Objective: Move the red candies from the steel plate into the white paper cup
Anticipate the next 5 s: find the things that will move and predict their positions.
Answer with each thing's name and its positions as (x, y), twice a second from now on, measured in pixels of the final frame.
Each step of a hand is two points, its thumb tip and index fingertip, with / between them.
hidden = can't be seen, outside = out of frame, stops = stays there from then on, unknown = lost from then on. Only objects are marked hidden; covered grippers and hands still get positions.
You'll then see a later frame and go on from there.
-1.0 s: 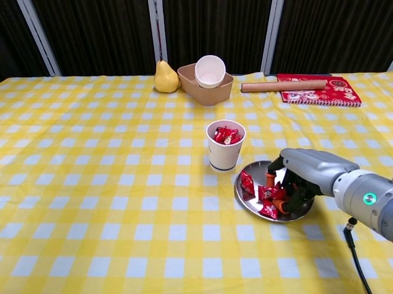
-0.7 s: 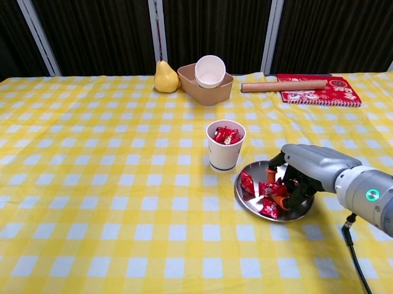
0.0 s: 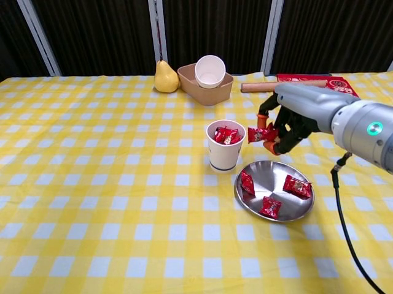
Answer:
red wrapped candy: (262, 134) (237, 118) (228, 130) (227, 123) (232, 129) stops
right robot hand: (265, 143)/(262, 129) (240, 127)/(238, 113) (230, 136)/(225, 126) (226, 132)/(217, 108) (230, 134)/(219, 101) (252, 152)/(240, 122) (274, 174)/(262, 149) (275, 190)/(263, 165) (264, 194)/(253, 171) (257, 197)/(246, 174) (253, 195)/(244, 171)

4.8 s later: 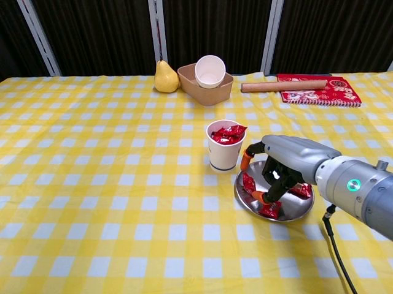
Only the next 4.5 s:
red wrapped candy: (249, 184) (249, 184) (251, 184) (252, 177) (244, 132) (229, 118) (223, 131) stops
right robot hand: (253, 194)/(243, 170) (253, 196)/(245, 174) (254, 195)/(249, 176) (255, 186)/(252, 170) (246, 141)/(243, 124) (231, 124)/(228, 107) (232, 130)/(223, 112) (253, 133)/(241, 112) (283, 144)/(268, 121) outside

